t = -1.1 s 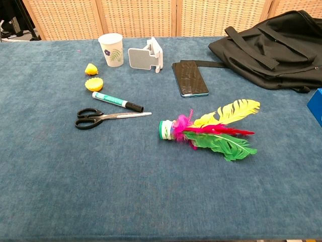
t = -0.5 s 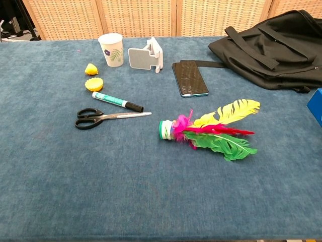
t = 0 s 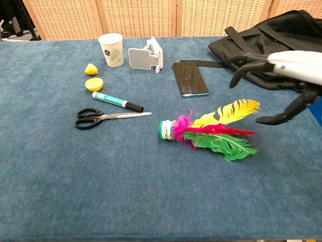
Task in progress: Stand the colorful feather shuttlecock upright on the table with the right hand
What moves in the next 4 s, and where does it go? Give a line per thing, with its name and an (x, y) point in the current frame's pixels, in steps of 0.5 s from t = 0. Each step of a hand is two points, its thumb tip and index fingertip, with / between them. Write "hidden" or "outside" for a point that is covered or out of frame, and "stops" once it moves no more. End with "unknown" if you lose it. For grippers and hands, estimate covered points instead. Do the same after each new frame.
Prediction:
colorful feather shuttlecock: (211, 131) (211, 131) (211, 130) (211, 130) (215, 115) (218, 101) (208, 106) (198, 101) (194, 99)
right robot hand: (258, 120)/(232, 86) (228, 122)/(212, 103) (234, 118)/(224, 107) (234, 116)/(232, 111) (232, 96)/(228, 90) (223, 74)/(218, 69) (207, 83)/(195, 65) (200, 72)/(164, 10) (234, 25)/(212, 2)

